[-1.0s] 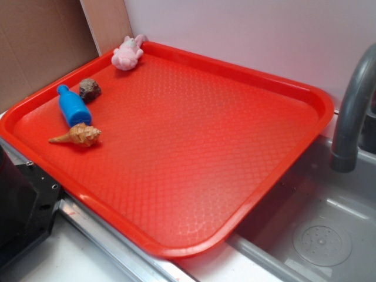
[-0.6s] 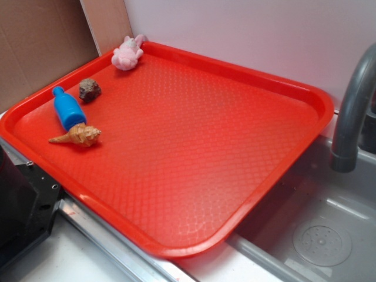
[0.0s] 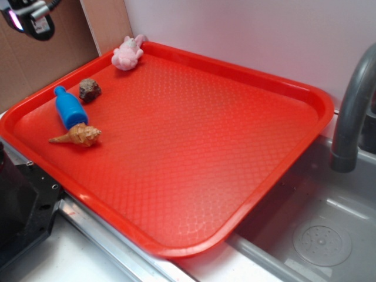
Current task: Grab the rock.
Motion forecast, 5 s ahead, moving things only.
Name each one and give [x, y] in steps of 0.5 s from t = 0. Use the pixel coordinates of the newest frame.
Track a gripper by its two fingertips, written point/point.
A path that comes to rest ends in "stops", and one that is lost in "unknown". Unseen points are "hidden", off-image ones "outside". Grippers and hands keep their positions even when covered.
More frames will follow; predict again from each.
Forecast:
brown rock: [90, 90] [90, 90] [90, 90] [90, 90] [84, 91] [77, 93] [70, 94] stops
robot's right gripper: [34, 32]/[51, 39] [35, 39]/[53, 45] [55, 55]/[70, 66] [74, 78]/[86, 90] [87, 88]/[98, 99] [90, 92]/[96, 97] [79, 80]/[91, 87] [49, 80]/[79, 80] [41, 92]/[75, 86] [60, 102]/[92, 98] [63, 102]/[89, 99]

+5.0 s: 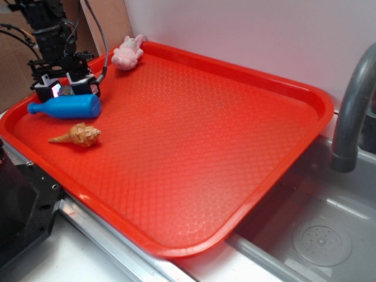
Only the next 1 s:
brown rock: [69, 94] [71, 44] [72, 8]
blue plastic bottle: [68, 106] [59, 117] [58, 118]
robot's right gripper: [63, 102]/[89, 99] [78, 46]/[102, 46] outside

